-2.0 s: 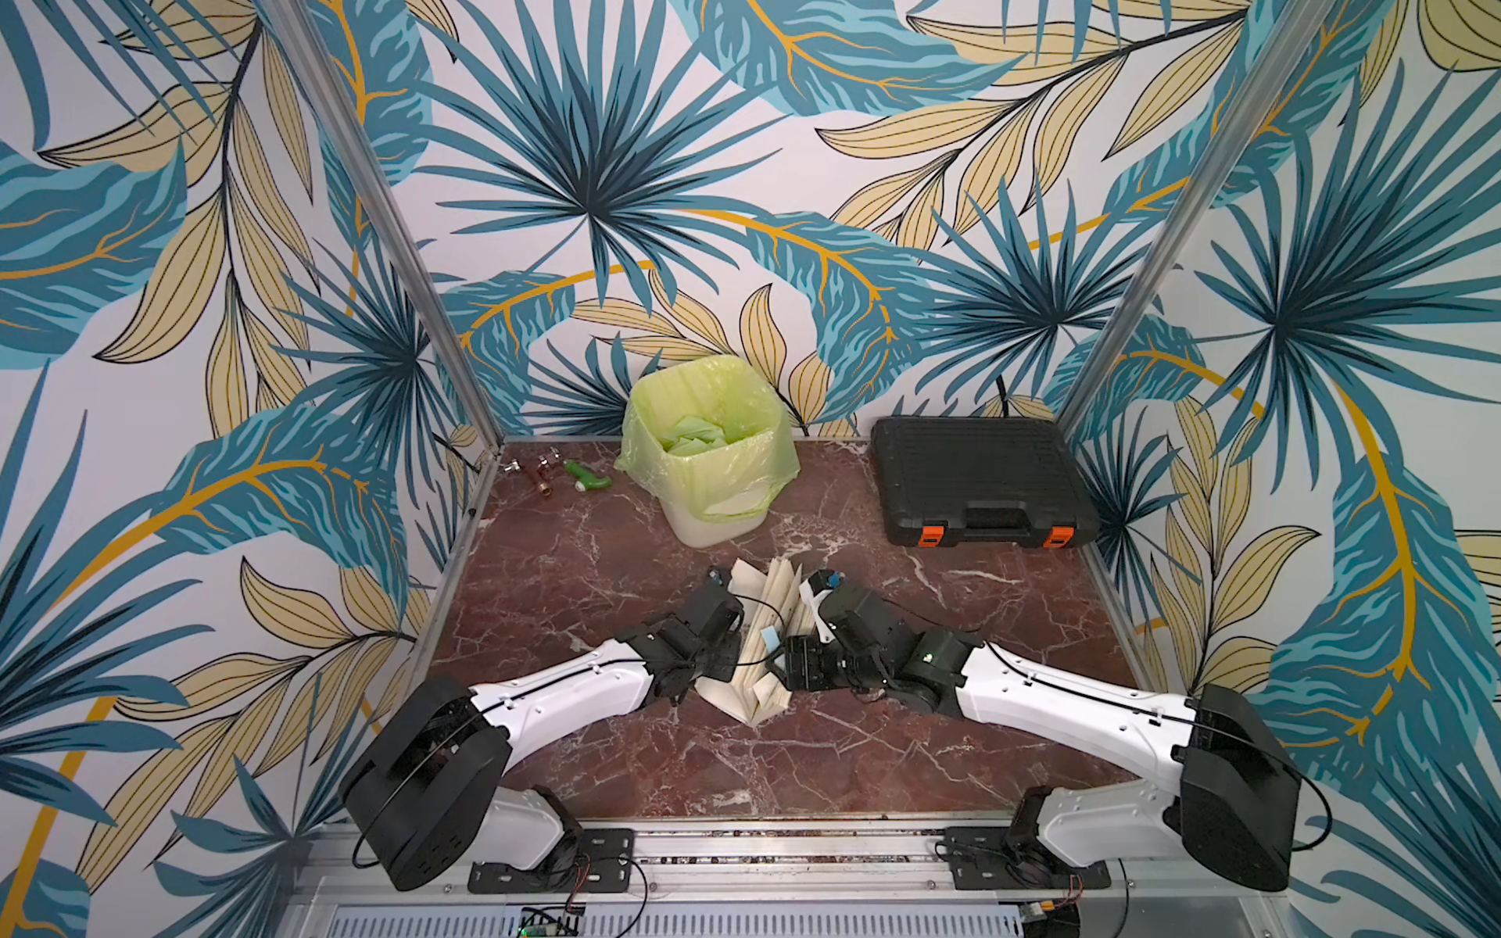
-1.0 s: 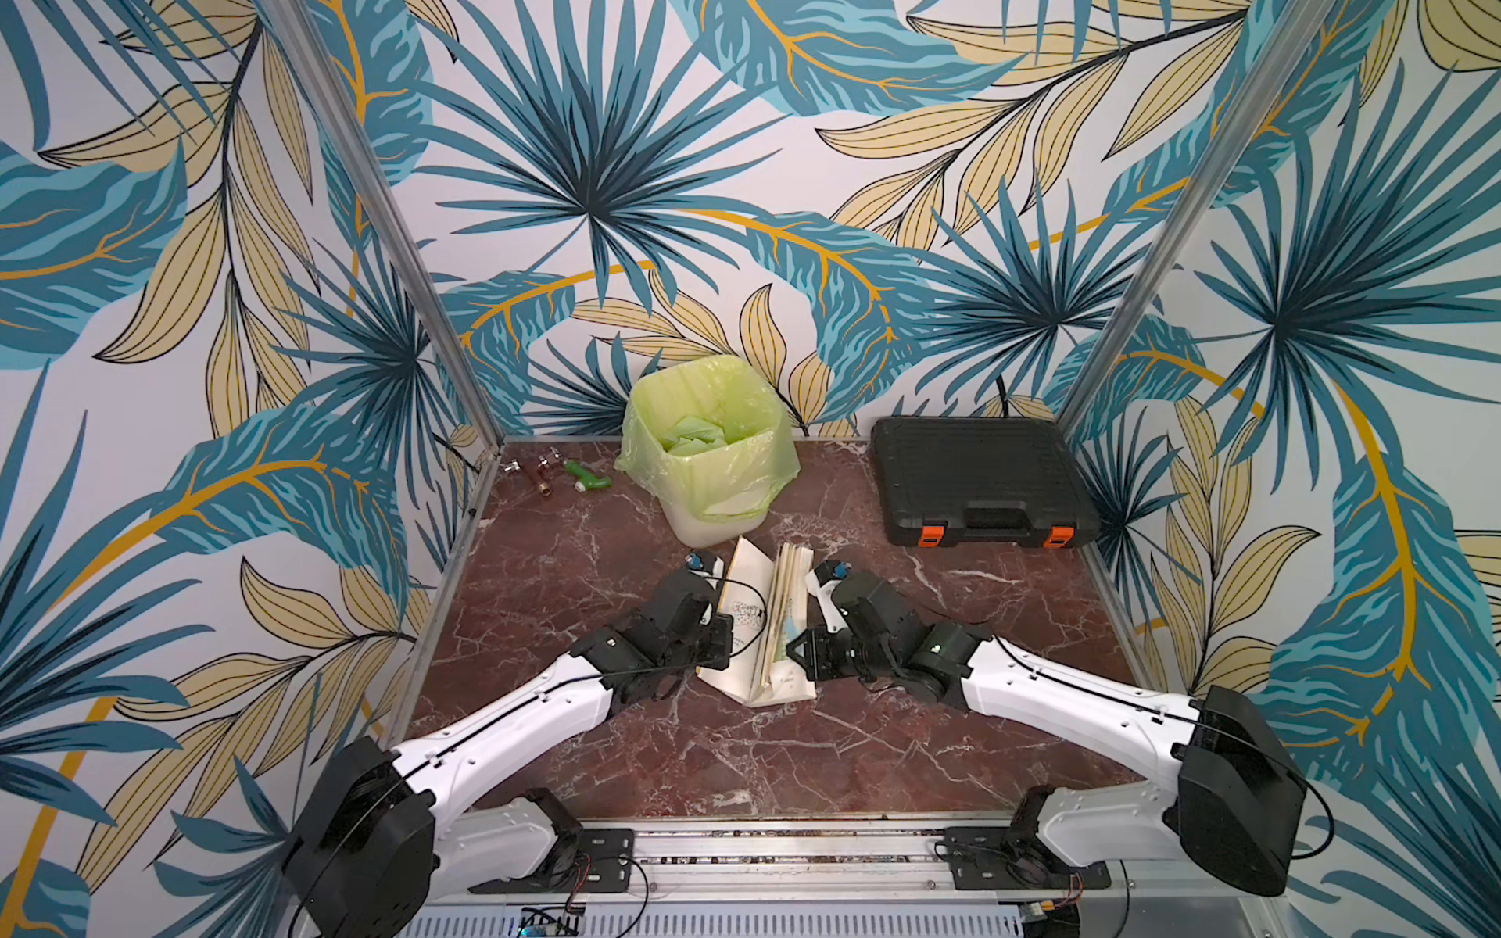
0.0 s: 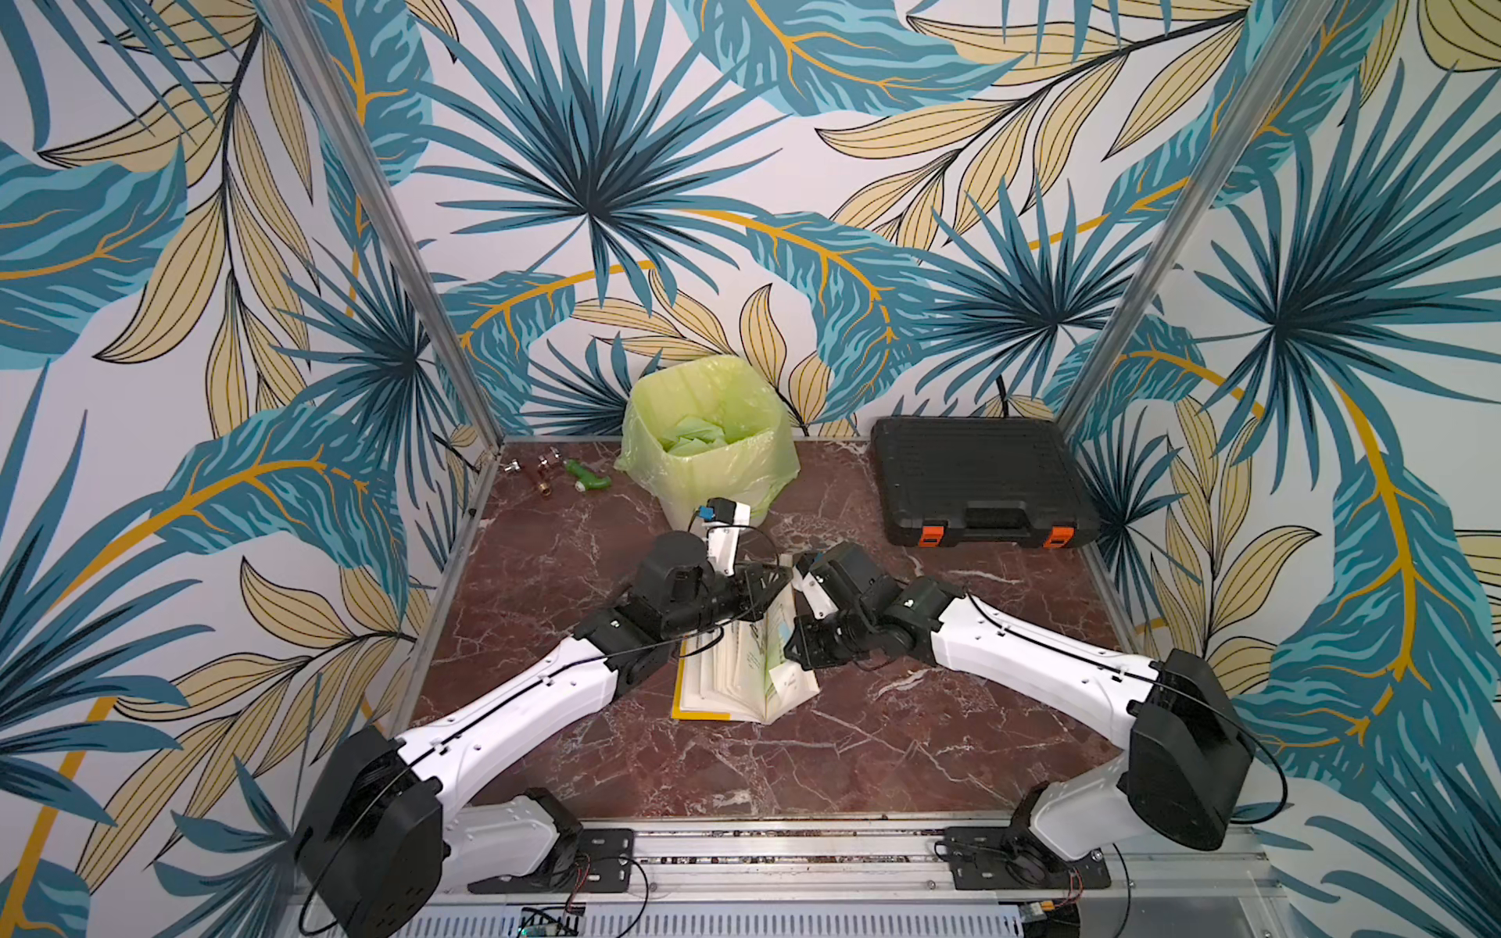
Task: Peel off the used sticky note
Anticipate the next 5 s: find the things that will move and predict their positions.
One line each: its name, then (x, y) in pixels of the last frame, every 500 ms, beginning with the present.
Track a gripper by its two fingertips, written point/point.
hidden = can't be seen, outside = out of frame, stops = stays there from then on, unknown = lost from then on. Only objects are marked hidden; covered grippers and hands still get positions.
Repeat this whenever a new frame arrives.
green sticky note: (781, 631) (781, 634) (783, 645) (782, 660) (789, 664) (793, 665) (796, 671) (795, 675) (795, 675) (797, 673) (809, 657)
blue sticky tab: (790, 624) (793, 625) (801, 631) (814, 640) (825, 655) (830, 678) hidden hidden hidden hidden hidden
robot's left gripper: (789, 573)/(790, 573) (781, 603)/(781, 603) (763, 607)/(764, 607) (780, 624)/(781, 624) stops
robot's right gripper: (786, 650)/(791, 650) (786, 648)/(790, 648) (798, 653)/(802, 653) (811, 657)/(816, 657) (822, 660)/(843, 663) (837, 654)/(868, 648) (806, 670)/(831, 646) (788, 700)/(812, 668) (795, 695)/(818, 664) (803, 677)/(805, 674) (820, 653)/(820, 653)

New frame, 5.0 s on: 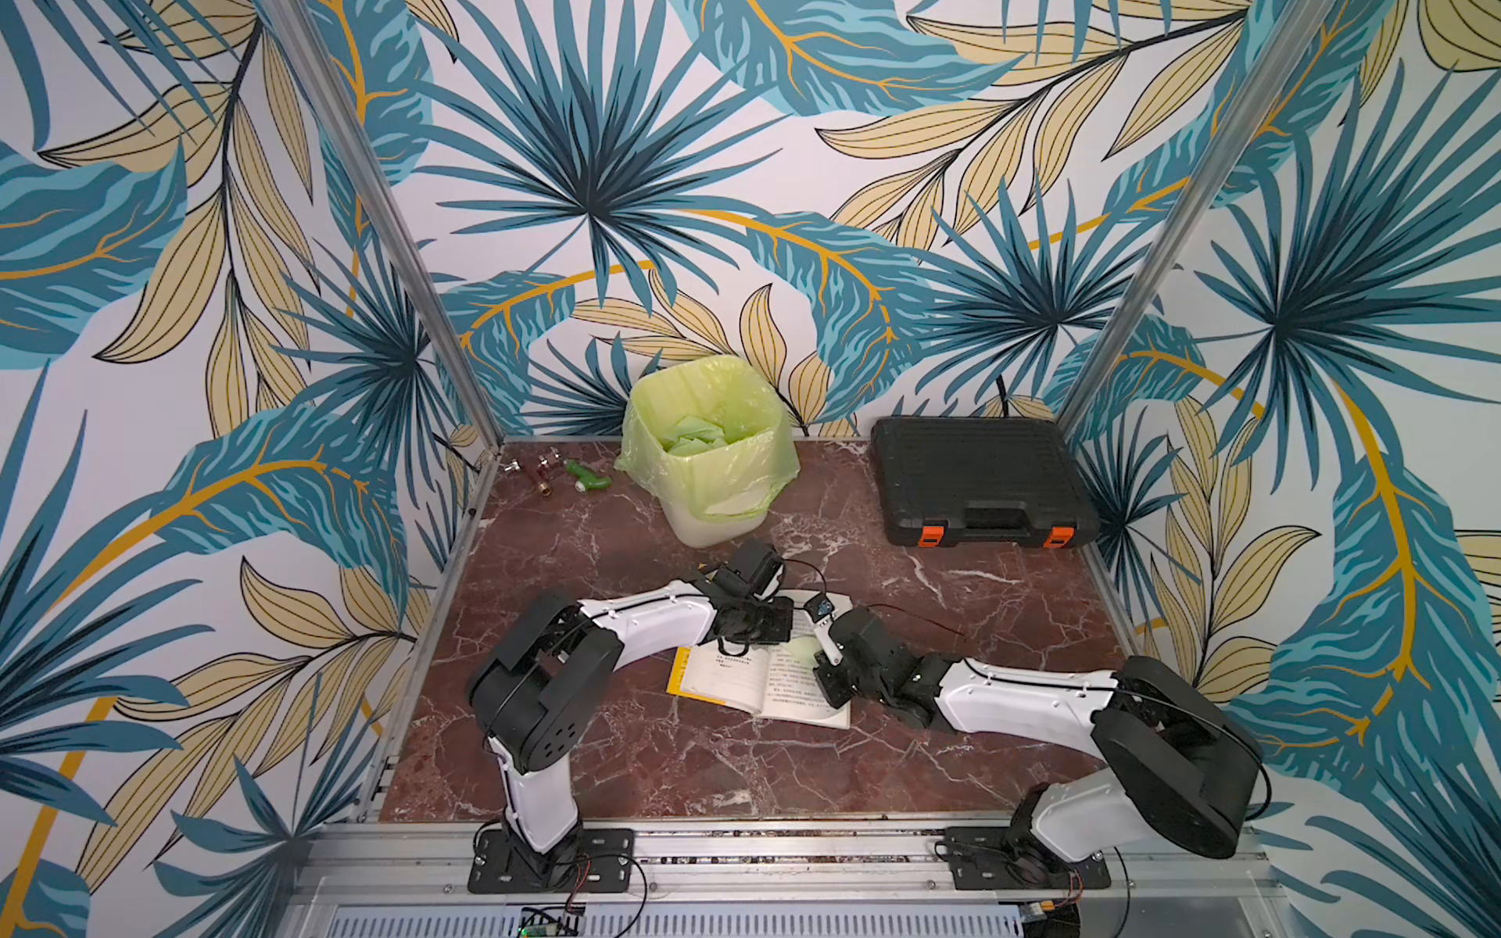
green sticky note: (809, 657) (836, 629) (842, 598) (809, 453) (741, 389) (702, 436) stops
robot's right gripper: (820, 653)/(820, 653) (849, 623)/(849, 623) (845, 594)/(845, 594) (809, 455)/(809, 455) (744, 386)/(744, 386) (740, 398)/(761, 389) (805, 512)/(832, 505) (858, 621)/(887, 624) (848, 668)/(874, 675) (860, 669)/(863, 670) (841, 680)/(841, 680)

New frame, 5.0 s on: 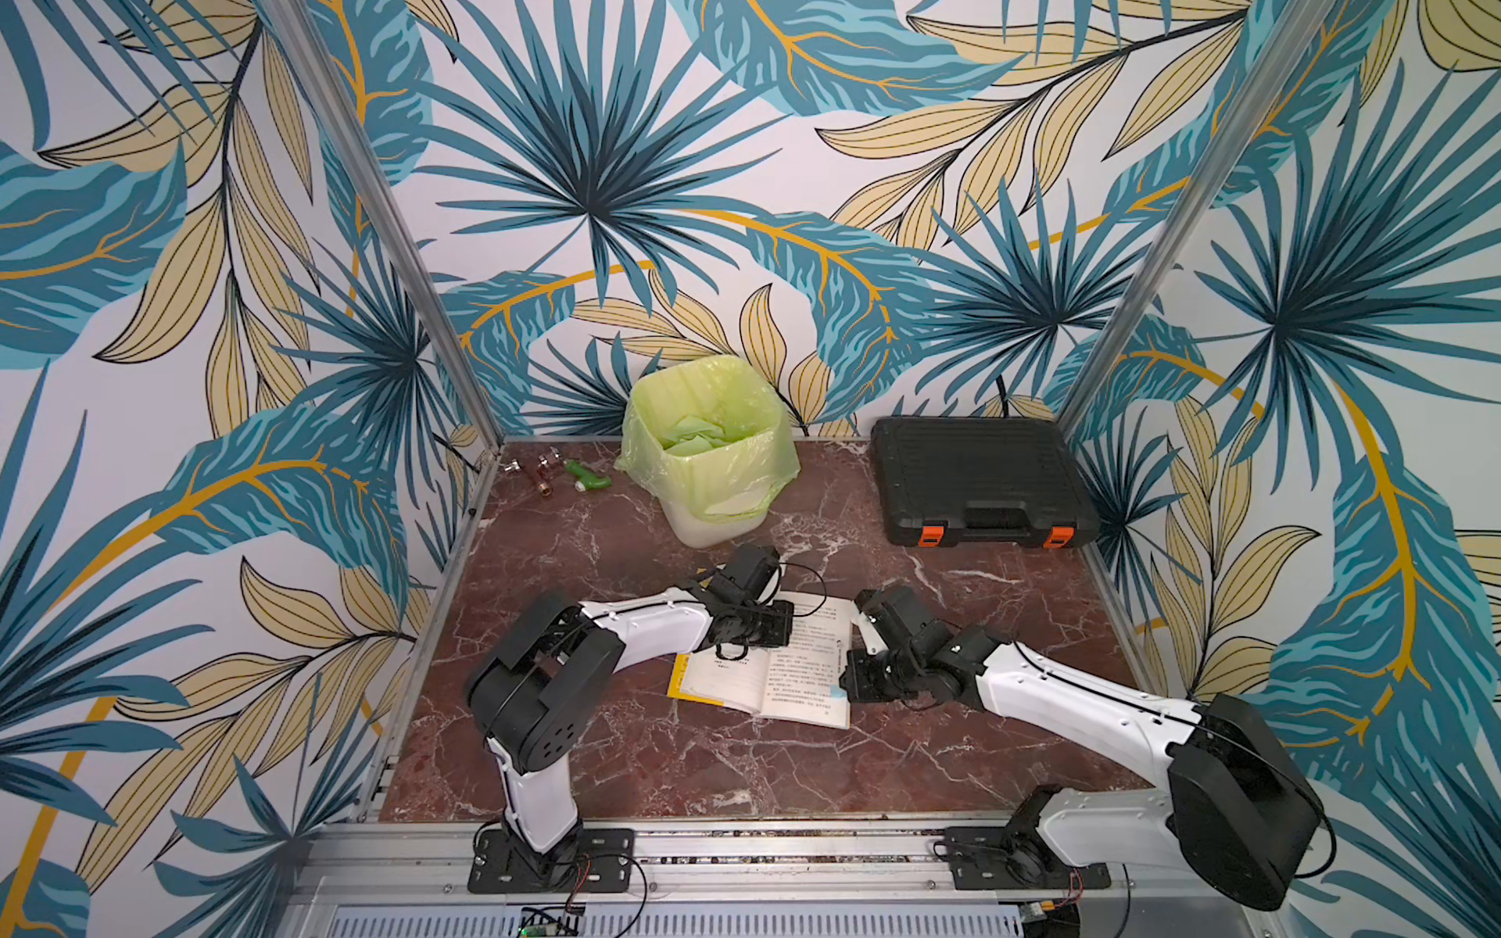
blue sticky tab: (837, 694) hidden hidden hidden hidden (837, 682) (837, 660) (844, 687) (856, 687) (875, 681) (851, 584)
robot's right gripper: (841, 680)/(841, 680) (804, 689)/(804, 689) (812, 682)/(812, 682) (802, 708)/(802, 708) (816, 706)/(816, 706) (843, 660)/(843, 660) (854, 651)/(854, 651) (862, 677)/(862, 677) (876, 679)/(876, 679) (890, 672)/(890, 672) (892, 649)/(892, 649)

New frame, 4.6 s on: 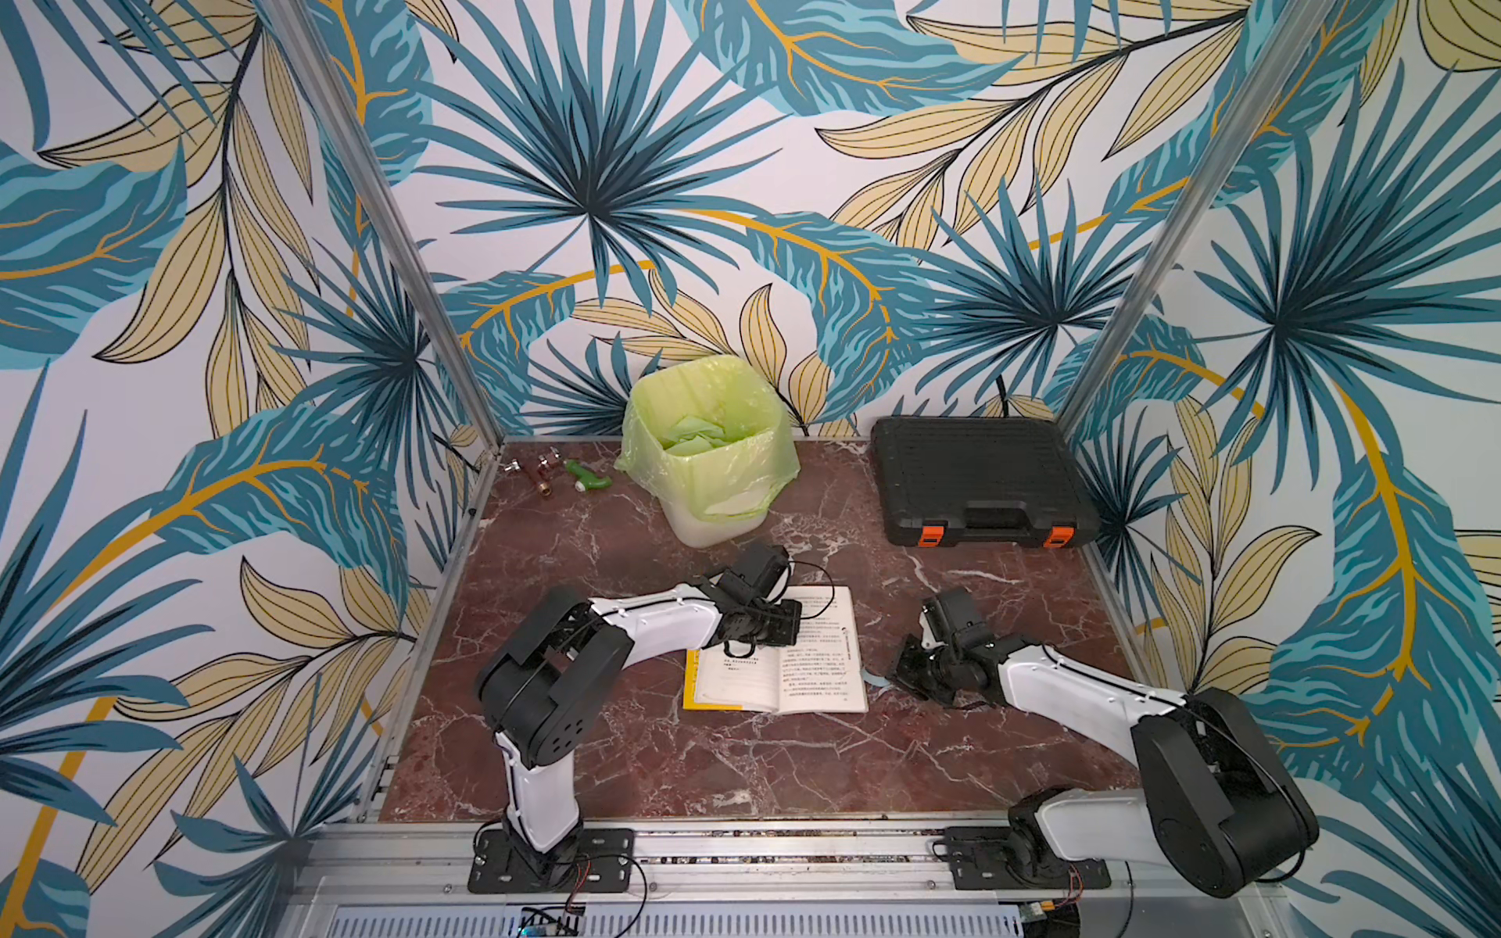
yellow paperback book: (774, 650) (774, 650) (774, 650) (774, 650) (774, 650) (779, 648) (795, 646) (810, 646) stops
blue sticky tab: (879, 680) (844, 559) (803, 446) (741, 396) (753, 427) stops
robot's left gripper: (795, 629)/(796, 629) (795, 629)/(796, 629) (795, 630)/(796, 630) (796, 629)/(796, 629) (801, 626)/(802, 626) (821, 620)/(822, 620) (835, 603)/(836, 604) (837, 589)/(839, 590) (749, 541)/(758, 544) (586, 548)/(648, 550) (580, 558)/(639, 566)
robot's right gripper: (890, 671)/(890, 671) (890, 625)/(890, 625) (815, 421)/(815, 421) (754, 379)/(759, 378) (800, 420)/(822, 417) (837, 553)/(859, 554) (862, 565)/(886, 568) (880, 558)/(905, 563) (924, 550)/(957, 557) (956, 550)/(1012, 561) (963, 552)/(1021, 561)

